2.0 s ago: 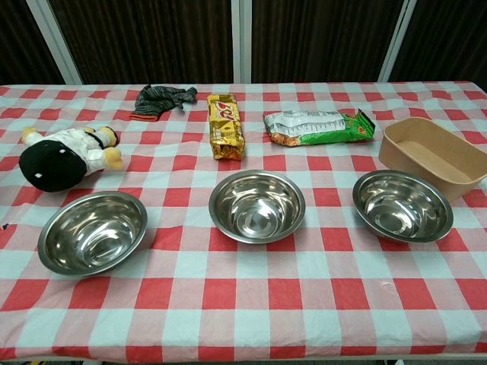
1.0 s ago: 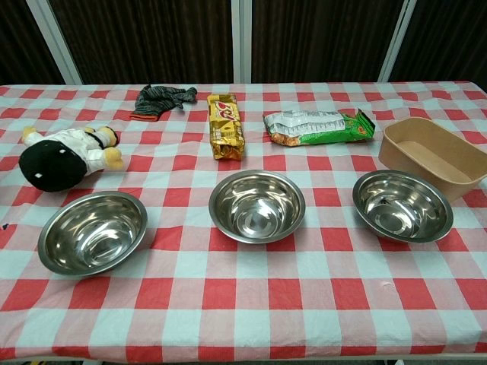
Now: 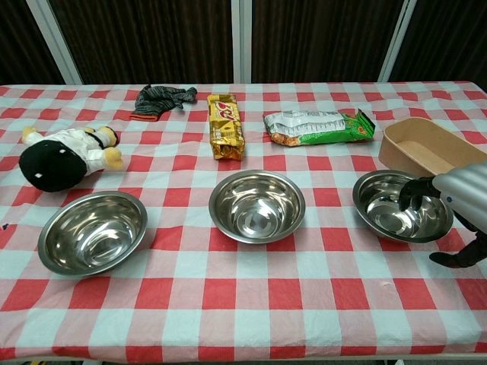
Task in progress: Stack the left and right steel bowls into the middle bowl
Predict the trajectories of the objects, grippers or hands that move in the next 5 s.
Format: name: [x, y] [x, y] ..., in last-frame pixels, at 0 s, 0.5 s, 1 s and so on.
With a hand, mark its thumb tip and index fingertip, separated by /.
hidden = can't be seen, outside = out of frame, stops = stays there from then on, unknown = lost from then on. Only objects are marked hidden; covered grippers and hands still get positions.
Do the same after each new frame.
steel bowl: [402, 207] [402, 207] [396, 198] [400, 194] [361, 150] [279, 155] [253, 184] [250, 206] stops
right robot hand: [431, 257]/[403, 210] [410, 252]/[390, 220] [398, 235]/[391, 224] [402, 220]/[394, 209] [367, 177]/[359, 165] [295, 185]/[284, 172] [279, 210]/[258, 190] [338, 203]/[294, 144] [387, 157]/[348, 88] outside outside

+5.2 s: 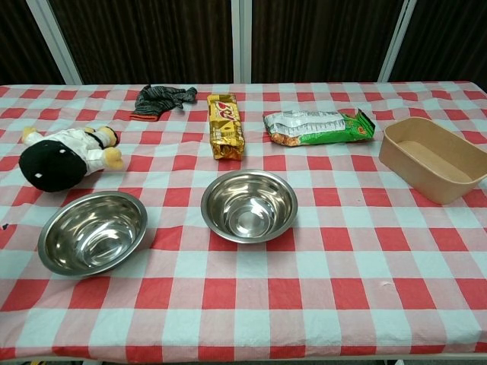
steel bowl: [93, 233] [93, 233] [93, 233] [93, 233] [93, 233] [93, 233] [92, 233] [101, 236] [102, 225] [102, 209] [151, 161]
left robot hand: outside [14, 277]/[61, 227] [46, 276]/[88, 236] [40, 281]/[79, 241] [43, 281]/[77, 248] [50, 281]/[74, 259] [59, 276]/[74, 261] [60, 273]/[65, 263] [62, 264]/[66, 255] [65, 255]/[70, 243] [117, 208]/[119, 198]

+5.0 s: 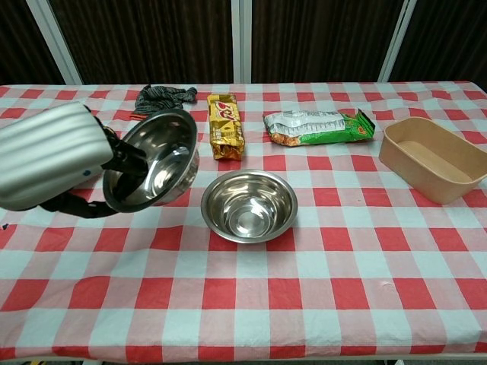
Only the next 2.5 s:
steel bowl: [151, 161] [217, 160] [240, 180] [250, 205] stops
left robot hand: [117, 208]/[119, 198] [181, 203]/[182, 194] [202, 217]/[211, 203] [184, 209]/[221, 174] [111, 148]/[142, 106] outside

